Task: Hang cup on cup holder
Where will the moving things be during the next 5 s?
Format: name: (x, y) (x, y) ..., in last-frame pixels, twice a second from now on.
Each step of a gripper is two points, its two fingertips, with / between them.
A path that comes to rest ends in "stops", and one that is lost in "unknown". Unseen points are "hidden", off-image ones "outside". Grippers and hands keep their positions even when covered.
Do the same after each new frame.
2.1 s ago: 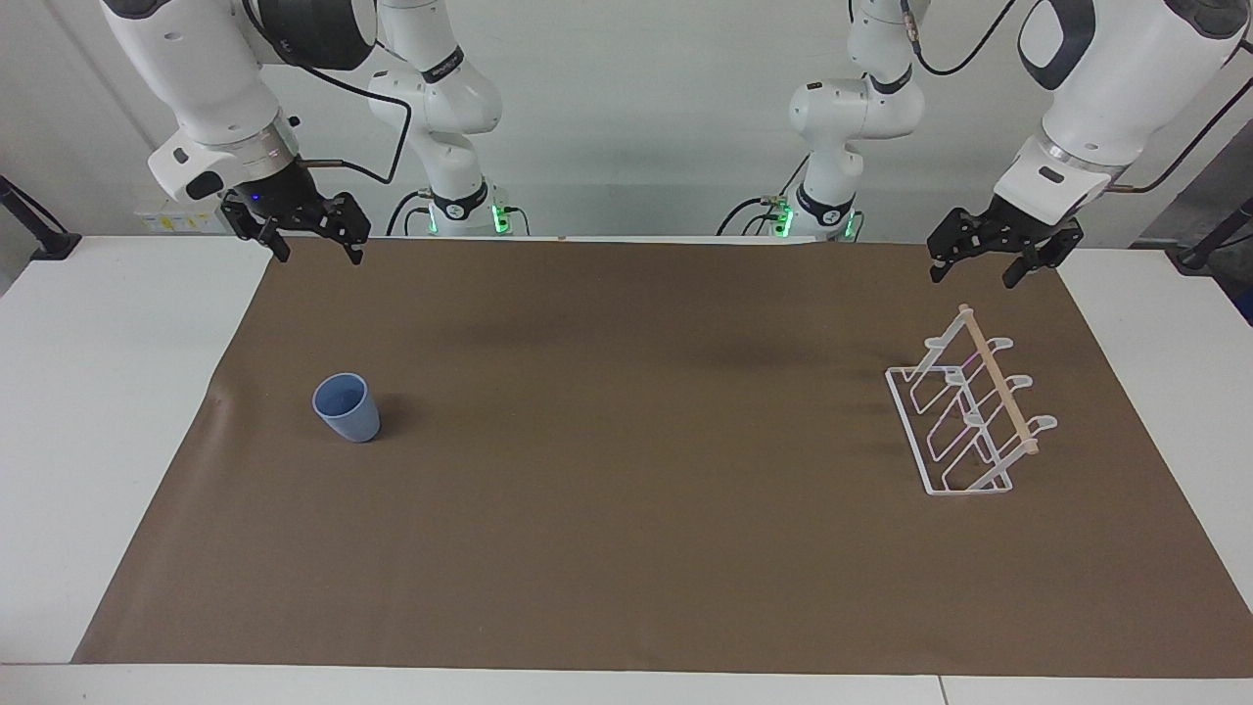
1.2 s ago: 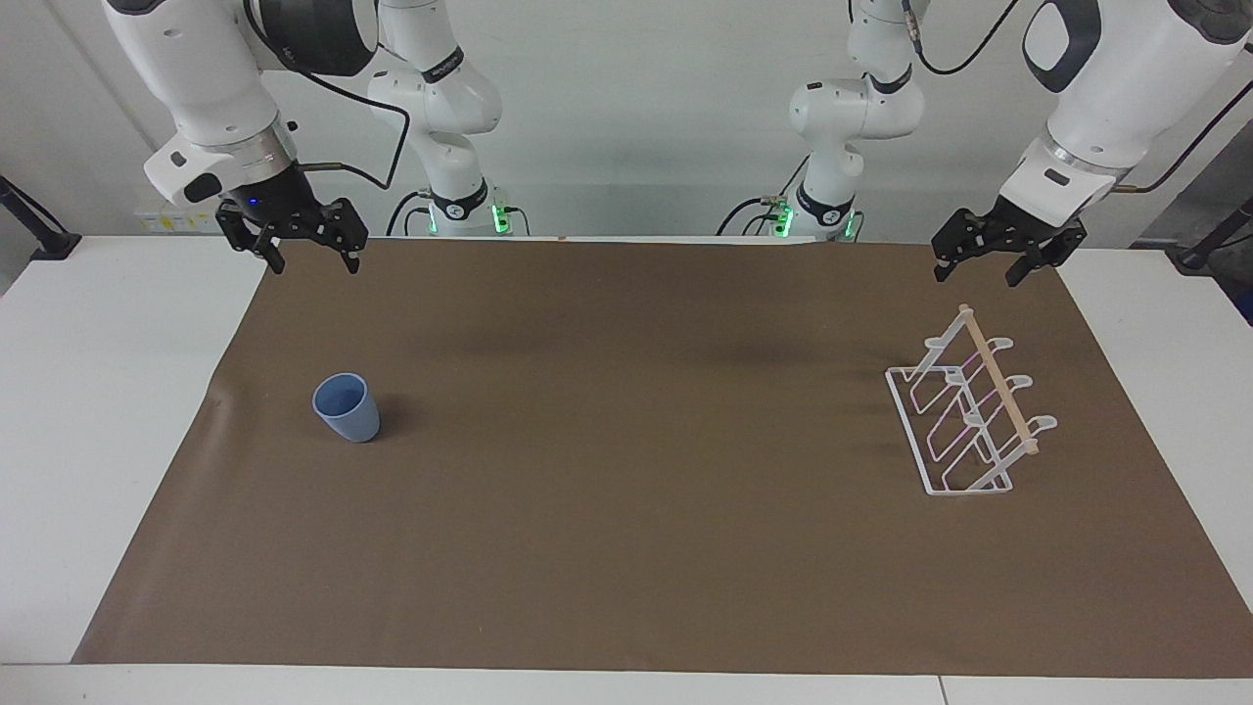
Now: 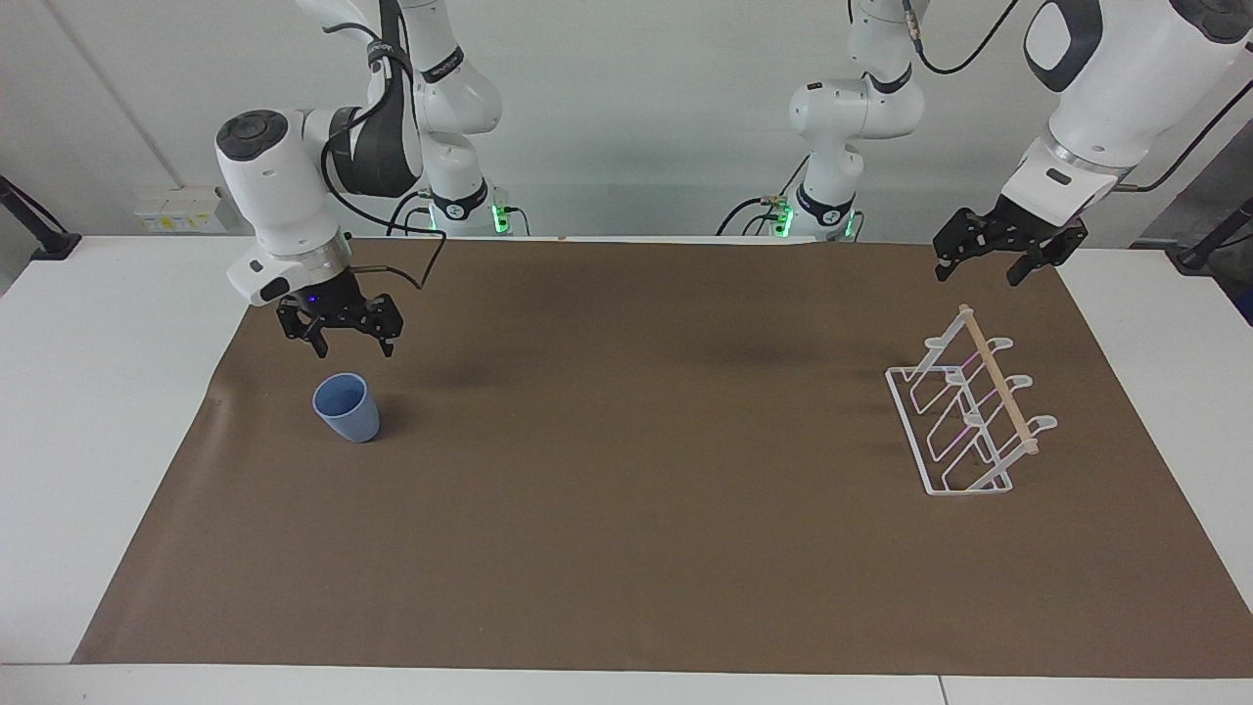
blue cup: (347, 407) (347, 407) (347, 407) (348, 407) (355, 403) (359, 400) (425, 390) (520, 374) (610, 345) (694, 299) (749, 263)
robot's left gripper: (946, 274)/(1012, 277) (943, 274)/(1010, 277) (942, 275)/(1008, 277) (941, 279)/(1007, 282) (940, 280)/(1006, 283) (933, 279)/(997, 282) (921, 283)/(974, 278) (910, 289)/(931, 266) (901, 303)/(882, 261) (858, 299)/(833, 251) (814, 286)/(797, 240)
robot's right gripper: (326, 354)/(387, 353) (338, 388)/(396, 387) (349, 393)/(405, 392) (359, 396)/(401, 395) (376, 397)/(380, 397) (378, 397)/(381, 396) (441, 378)/(444, 377) (533, 360)/(536, 359) (606, 333)/(608, 331) (689, 274)/(691, 271) (758, 219)/(760, 216)

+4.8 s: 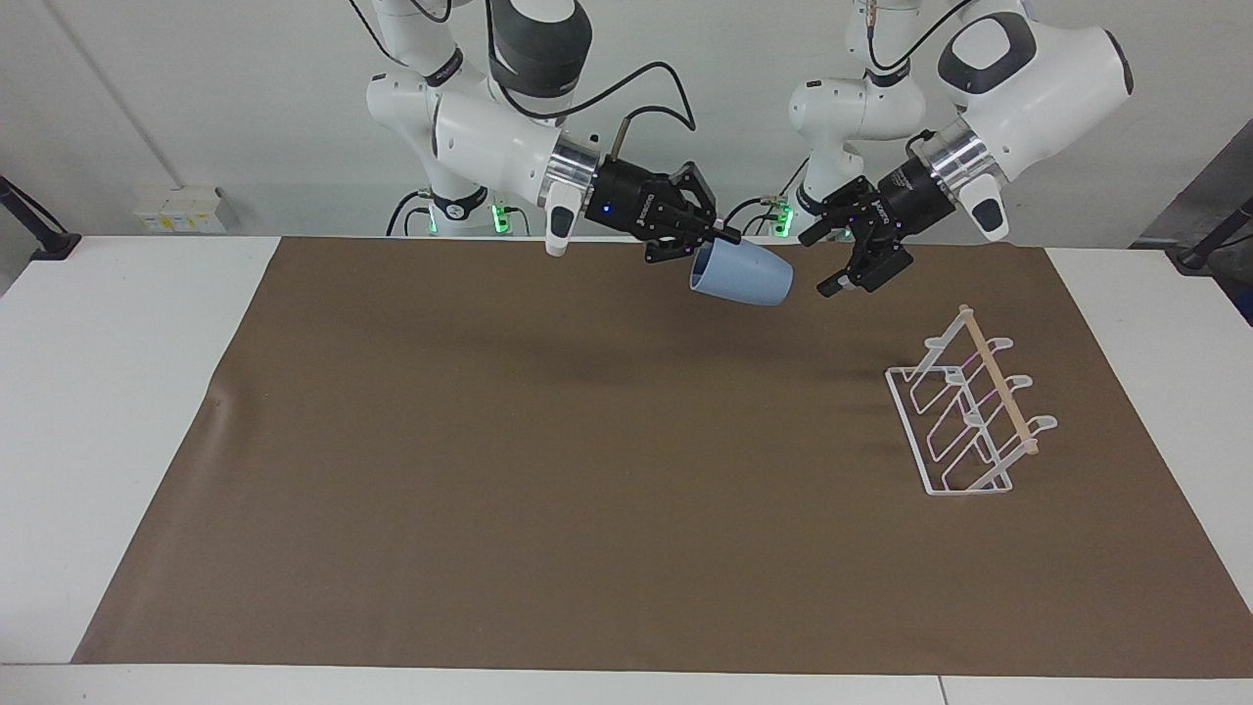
blue cup: (740, 272) (765, 247) (779, 233) (779, 233) (779, 233) (779, 233) (787, 237) (825, 261) (899, 296) (981, 335) (1009, 391)
robot's left gripper: (823, 290)/(804, 243) (815, 277)/(797, 232) (814, 259)/(797, 215) (798, 256)/(784, 213) (798, 256)/(786, 217) (798, 256)/(788, 224) (801, 259)/(793, 227) (839, 281)/(834, 250) (916, 309)/(915, 281) (997, 348)/(1011, 322) (1024, 423)/(1048, 395)
robot's right gripper: (740, 241)/(742, 238) (772, 203)/(774, 199) (776, 202)/(777, 198) (776, 202)/(778, 198) (776, 202)/(778, 199) (777, 203)/(778, 199) (763, 219)/(782, 185) (745, 229)/(778, 168) (711, 239)/(754, 171) (646, 275)/(704, 218) (559, 297)/(624, 259)

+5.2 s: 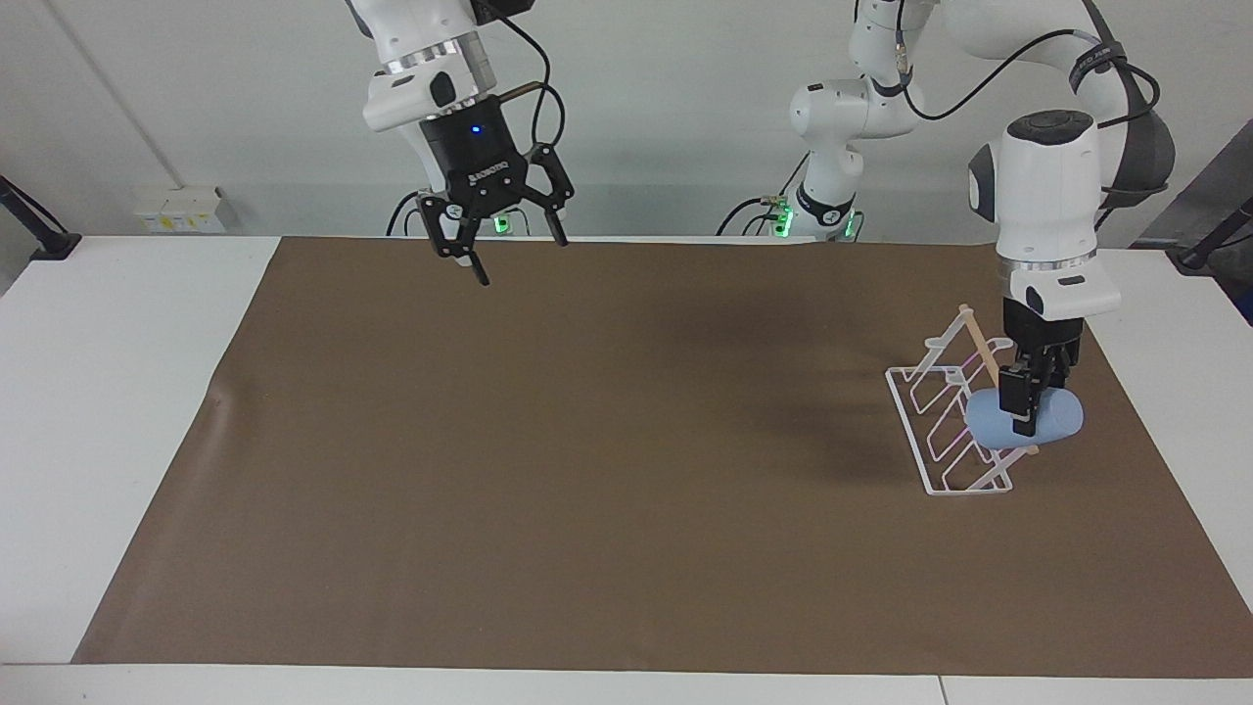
blue cup: (1022, 417) (1015, 421) (1005, 424) (980, 429) (948, 437) stops
robot's left gripper: (1029, 430)/(1055, 402) (1022, 434)/(1051, 407) (1010, 438)/(1039, 412) (998, 436)/(1028, 411) (995, 432)/(1035, 399) (972, 416)/(1014, 384) (958, 348)/(1018, 331) (945, 280)/(1012, 272) (944, 238)/(1011, 239) (938, 241)/(1003, 241) (934, 243)/(998, 243)
robot's right gripper: (489, 281)/(560, 246) (355, 270)/(433, 250) (308, 258)/(385, 251) (315, 274)/(387, 270) (284, 267)/(355, 266) stops

